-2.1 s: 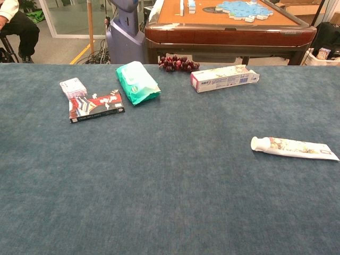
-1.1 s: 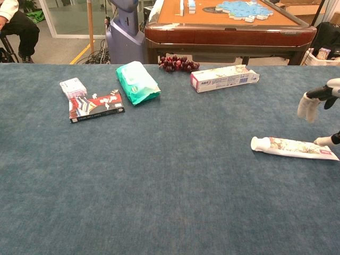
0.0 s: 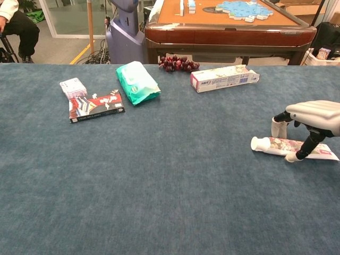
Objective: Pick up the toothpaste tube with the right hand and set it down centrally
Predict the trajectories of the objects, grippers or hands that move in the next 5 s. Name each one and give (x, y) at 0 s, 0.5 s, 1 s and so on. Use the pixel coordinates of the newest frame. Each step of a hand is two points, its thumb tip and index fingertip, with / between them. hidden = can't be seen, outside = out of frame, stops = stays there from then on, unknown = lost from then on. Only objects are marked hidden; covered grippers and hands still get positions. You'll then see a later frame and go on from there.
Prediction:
white floral toothpaste tube: (294, 148) (295, 149) (288, 146) (269, 133) (240, 119) (211, 114) (206, 116) (204, 120) (204, 120) (205, 120) (207, 118)
left robot hand: outside outside outside outside outside (47, 133)/(102, 87) (82, 148)/(140, 106) (98, 157)/(159, 119) (99, 161)/(161, 126) (97, 164)/(159, 129) (97, 165)/(159, 131)
right robot hand: (286, 158)/(275, 137) (287, 158)/(279, 140) (280, 153)/(273, 137) (263, 140)/(253, 123) (236, 126)/(222, 110) (209, 122)/(194, 106) (202, 124)/(187, 109) (199, 129)/(185, 113) (195, 132)/(182, 115) stops

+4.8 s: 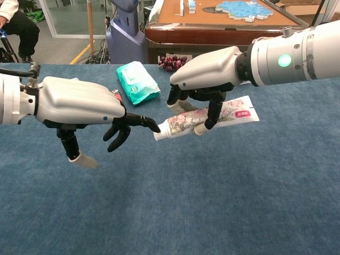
white floral toothpaste tube: (207, 118) (208, 117) (207, 114) (204, 111) (202, 108) (202, 105) (201, 104) (197, 100) (196, 92) (209, 101) (211, 120)
left robot hand: (97, 165)/(159, 131) (97, 164)/(158, 130) (97, 163)/(156, 132) (97, 162)/(155, 133) (98, 162)/(154, 134) (98, 163)/(150, 138) (96, 165)/(144, 143) (98, 165)/(146, 143) (96, 163)/(147, 138) (82, 149)/(132, 123) (70, 141)/(118, 114)
right robot hand: (195, 130)/(182, 113) (196, 130)/(182, 113) (193, 129)/(180, 113) (189, 127)/(176, 112) (186, 124)/(174, 110) (186, 120)/(175, 106) (185, 118)/(175, 103) (179, 115)/(168, 99) (178, 106)/(169, 89) (192, 114)/(184, 97) (199, 129)/(193, 112)

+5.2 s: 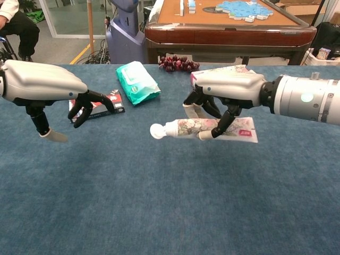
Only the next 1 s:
white floral toothpaste tube: (207, 129) (177, 137) (166, 144)
left robot hand: (66, 139)/(113, 112) (65, 138)/(111, 109) (57, 118)/(97, 84)
right robot hand: (199, 136)/(193, 119) (196, 129)/(173, 100) (232, 101)/(202, 60)

